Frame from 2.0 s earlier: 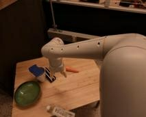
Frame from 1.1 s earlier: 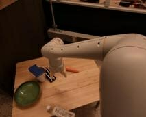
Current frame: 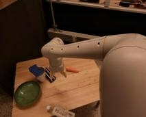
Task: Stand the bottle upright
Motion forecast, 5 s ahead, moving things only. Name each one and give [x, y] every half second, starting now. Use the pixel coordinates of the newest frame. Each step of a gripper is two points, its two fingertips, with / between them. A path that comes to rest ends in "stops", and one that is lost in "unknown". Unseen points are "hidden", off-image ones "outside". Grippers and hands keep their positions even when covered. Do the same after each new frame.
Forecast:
robot's right gripper: [51, 77]/[65, 76] [51, 77]/[65, 76] [48, 79]/[62, 75] [40, 88]/[53, 78] [38, 90]/[51, 78] [32, 93]/[42, 78] [33, 101]/[43, 86] [35, 108]/[45, 92] [40, 110]/[50, 95] [41, 111]/[50, 97] [41, 113]/[50, 98]

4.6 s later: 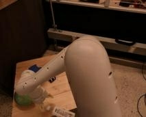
robot's right gripper: [41, 112]/[50, 97] [41, 114]/[50, 99] [42, 115]/[51, 100] [42, 115]/[51, 100] [43, 116]/[51, 101] [43, 116]/[52, 102] outside/[52, 103] [46, 115]/[52, 105] [45, 115]/[52, 104] [46, 111]/[50, 106] [47, 110]/[49, 106]

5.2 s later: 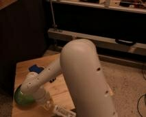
clear plastic bottle with white cap: [62, 110] [66, 106] [62, 100] [57, 94] [56, 90] [57, 87] [58, 86] [59, 85] [59, 86] [58, 85] [58, 85]
robot's right gripper: [47, 109]/[50, 104] [51, 100]/[54, 96] [50, 90]/[54, 86] [44, 83]/[48, 80] [46, 80]/[50, 77] [48, 79]/[52, 75] [50, 78]/[53, 74] [51, 77]/[53, 74] [51, 78]/[54, 74] [50, 77]/[53, 74] [49, 77]/[52, 73]

